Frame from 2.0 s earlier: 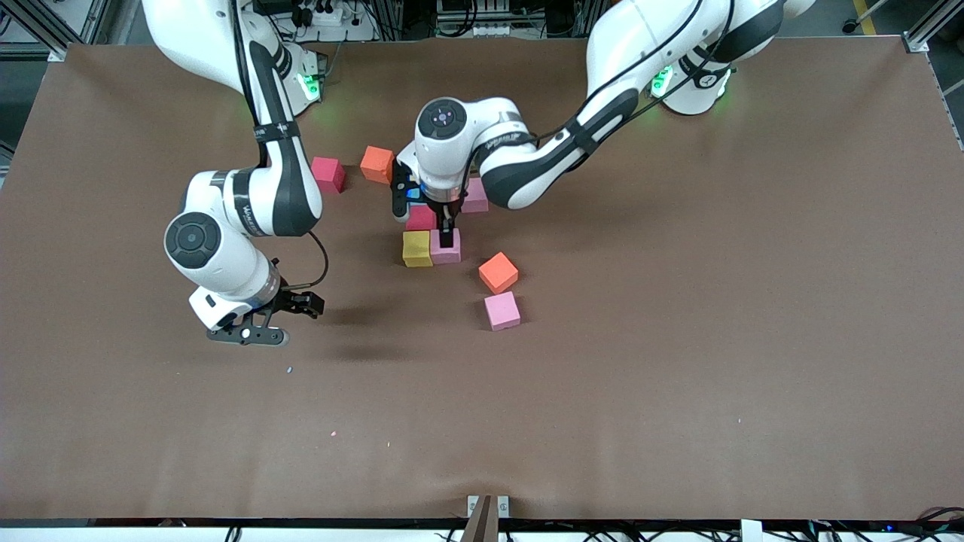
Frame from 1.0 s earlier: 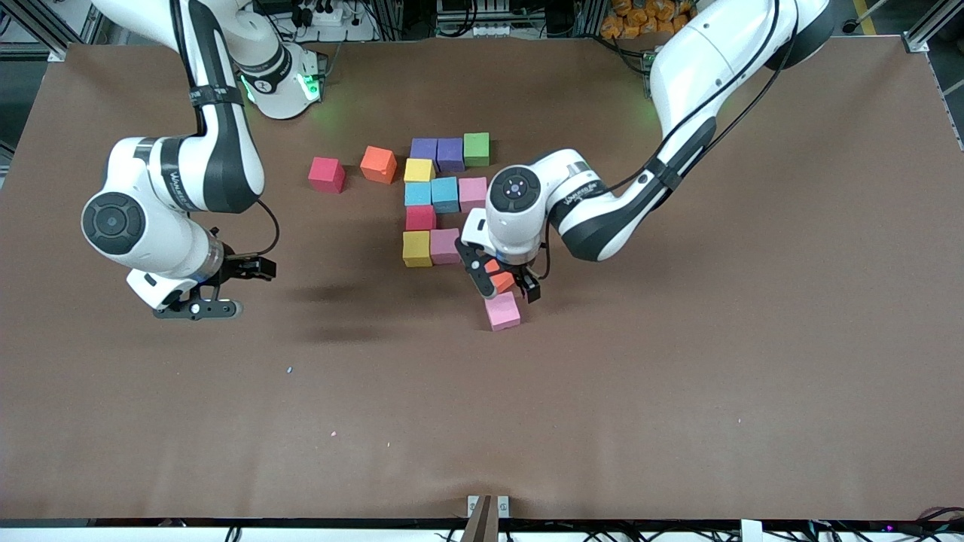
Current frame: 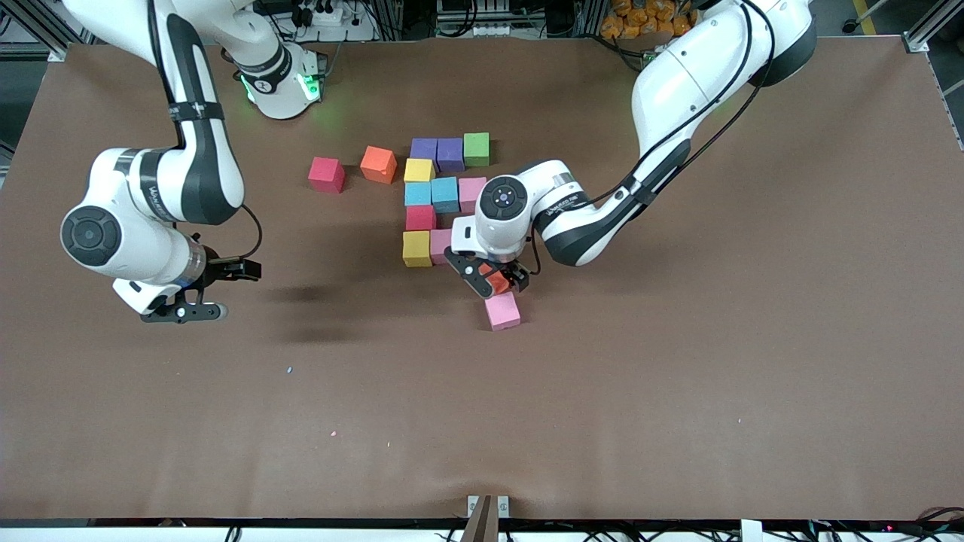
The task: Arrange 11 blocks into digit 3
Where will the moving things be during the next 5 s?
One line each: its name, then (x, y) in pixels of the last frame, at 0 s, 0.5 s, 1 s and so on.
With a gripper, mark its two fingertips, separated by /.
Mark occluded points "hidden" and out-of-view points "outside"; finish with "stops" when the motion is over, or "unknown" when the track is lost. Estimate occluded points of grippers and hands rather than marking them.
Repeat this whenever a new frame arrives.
orange cube: (499, 273) (499, 273) (498, 274) (495, 277) (489, 272) (484, 261) (480, 254) (478, 250) stops
robot's left gripper: (484, 256)/(511, 283) (488, 257)/(512, 282) (494, 263)/(509, 280) (495, 264)/(505, 284) (492, 259)/(494, 280) (487, 247)/(487, 268) (484, 242)/(483, 263) (481, 238)/(481, 259) stops
robot's right gripper: (208, 278)/(254, 276) (203, 278)/(247, 275) (195, 274)/(239, 271) (192, 260)/(235, 257) (192, 243)/(235, 240) (201, 225)/(242, 221) (198, 210)/(239, 206) (167, 205)/(211, 202) (129, 208)/(178, 204) (97, 198)/(151, 194) (80, 201)/(137, 197)

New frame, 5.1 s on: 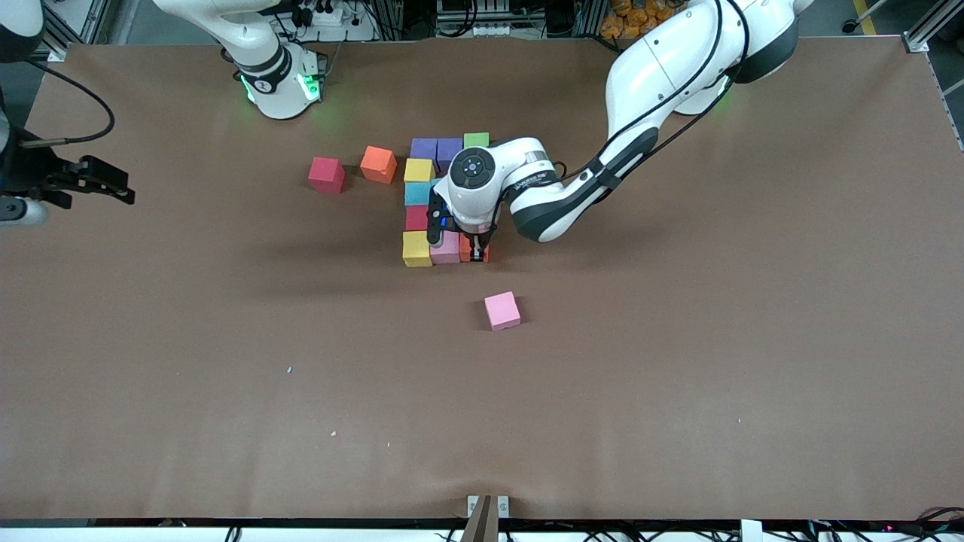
robot's left gripper: (478, 234)/(477, 254) (478, 234)/(478, 254) (477, 234)/(477, 254) (478, 231)/(479, 262) (488, 218)/(497, 256) (572, 224)/(600, 263) (651, 227)/(707, 249) (757, 242)/(822, 242) (848, 223)/(920, 219) (855, 209)/(926, 207) (872, 185)/(945, 183)
robot's right gripper: (75, 203)/(133, 199) (41, 207)/(104, 201) (34, 204)/(99, 198) (26, 201)/(91, 197) (16, 197)/(80, 193) stops

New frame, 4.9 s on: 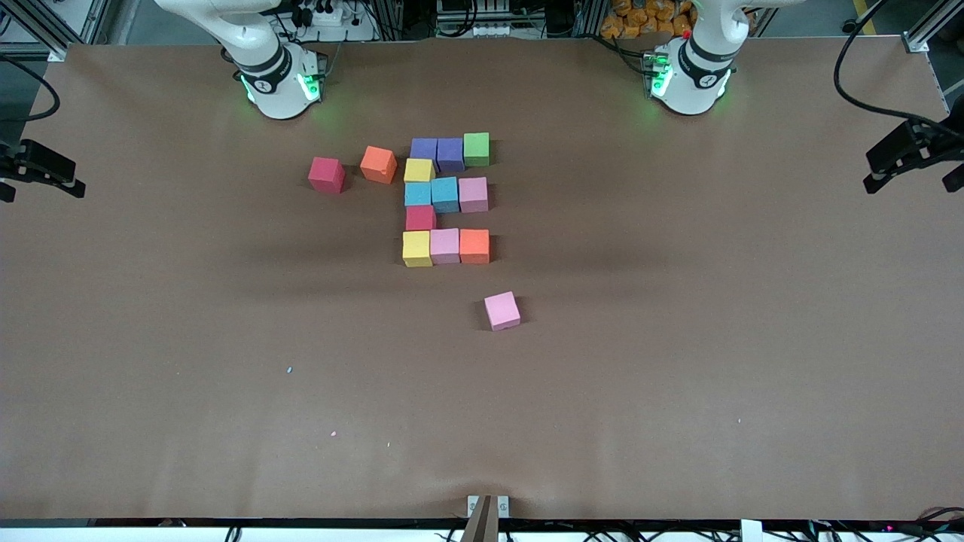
robot's left gripper: (870, 190)/(943, 187) (859, 182)/(932, 182) (859, 181)/(931, 181) (832, 181)/(904, 181) (824, 186)/(895, 187) (836, 190)/(907, 189) (830, 190)/(900, 190) (839, 192)/(910, 191) (858, 207)/(932, 210) (839, 207)/(908, 214) (833, 199)/(900, 206)

